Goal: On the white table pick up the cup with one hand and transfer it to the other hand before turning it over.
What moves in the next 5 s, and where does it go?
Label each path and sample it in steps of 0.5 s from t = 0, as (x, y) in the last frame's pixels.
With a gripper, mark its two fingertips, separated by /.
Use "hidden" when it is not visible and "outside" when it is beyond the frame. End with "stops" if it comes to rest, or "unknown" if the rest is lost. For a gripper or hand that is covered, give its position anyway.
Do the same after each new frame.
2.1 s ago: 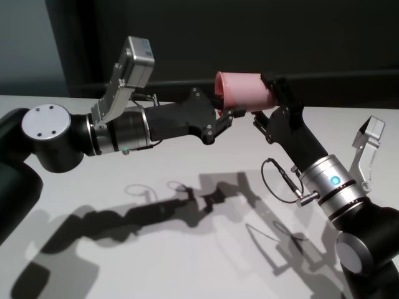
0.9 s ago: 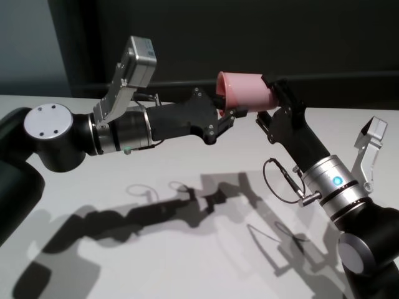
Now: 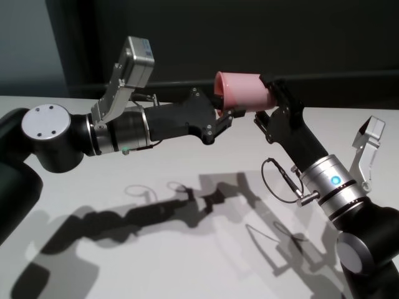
robot's left gripper: (246, 106)/(247, 109) (246, 105)/(248, 109) (247, 101)/(252, 113) (245, 93)/(256, 120) (242, 89)/(257, 125) (241, 89)/(257, 127) (234, 91)/(250, 128) (211, 91)/(229, 126) (172, 83)/(198, 113) (134, 91)/(165, 113) (114, 115)/(148, 133)

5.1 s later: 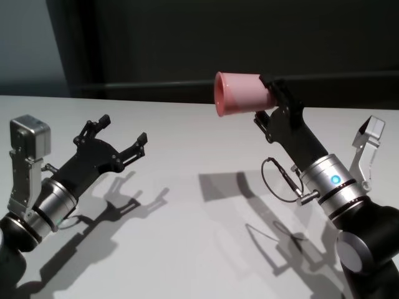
pink plastic cup: (244, 93) (245, 93) (245, 93) (249, 93) (267, 89) (286, 81) (293, 79) (287, 87) (273, 109) (258, 134) (249, 154)
robot's left gripper: (113, 117)/(147, 135) (115, 133)/(148, 151) (118, 143)/(150, 161) stops
robot's right gripper: (264, 77)/(253, 100) (264, 77)/(253, 100) (264, 77)/(253, 100) (267, 77)/(256, 100) (283, 73)/(273, 96) (304, 65)/(298, 88) (307, 60)/(312, 81) (293, 67)/(310, 82) (268, 90)/(292, 97) (248, 118)/(274, 117) (238, 139)/(264, 135)

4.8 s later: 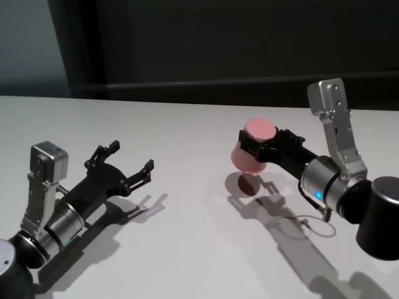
pink plastic cup: (253, 146) (244, 163) (239, 175) (241, 179) stops
robot's right gripper: (242, 131)/(268, 128) (233, 150)/(258, 145) (227, 162)/(252, 156) (227, 166)/(252, 160) (228, 167)/(253, 161) (225, 168)/(256, 160) (224, 168)/(257, 159) (224, 157)/(257, 149) (230, 128)/(265, 120) (255, 110)/(291, 102) (277, 128)/(312, 120)

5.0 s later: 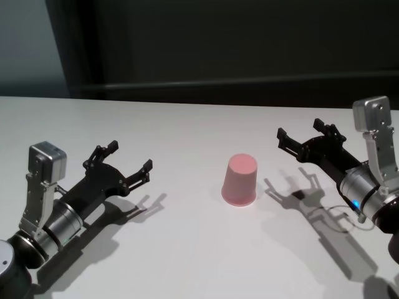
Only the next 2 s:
robot's right gripper: (277, 128)/(312, 120) (282, 157)/(315, 149) (284, 168)/(317, 159) stops

